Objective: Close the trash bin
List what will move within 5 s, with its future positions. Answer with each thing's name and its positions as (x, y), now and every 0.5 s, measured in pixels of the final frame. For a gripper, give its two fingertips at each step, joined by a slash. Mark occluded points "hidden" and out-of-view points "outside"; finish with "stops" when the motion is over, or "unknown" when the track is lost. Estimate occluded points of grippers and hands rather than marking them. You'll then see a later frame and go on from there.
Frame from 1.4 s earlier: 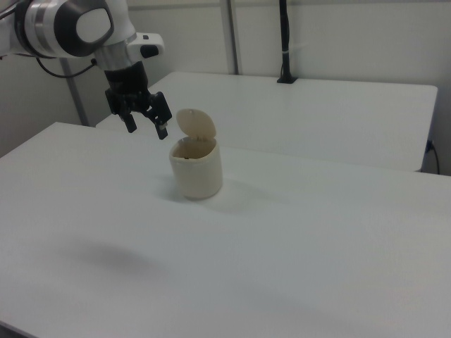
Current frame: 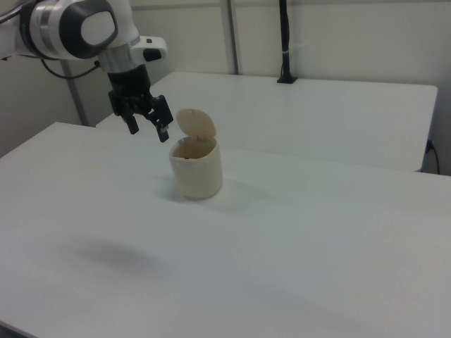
cream trash bin lid: (196, 124) (196, 124) (196, 124) (196, 124) (196, 124) (196, 124) (196, 125) (194, 129) (193, 135) (194, 143) (194, 147)
gripper: (165, 139)/(138, 132) (173, 121)/(153, 108) (189, 105)/(184, 86) (199, 91)/(199, 91) (196, 102)/(196, 101) (194, 104)/(194, 104) (195, 109)/(195, 108) (191, 114)/(191, 114) (191, 131)/(191, 130) (190, 148)/(190, 147) (190, 152)/(190, 152)

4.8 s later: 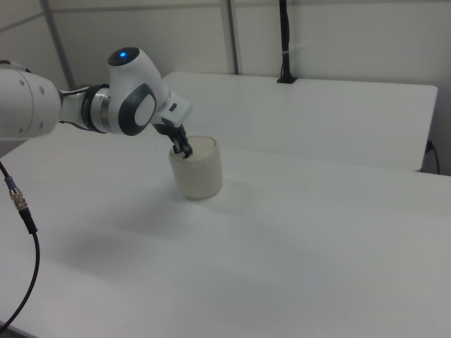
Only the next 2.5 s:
gripper: (190, 152)/(190, 152) (194, 149)/(194, 149) (166, 129)/(165, 126) (148, 132)/(135, 119) (165, 131)/(137, 122) (169, 130)/(139, 124)

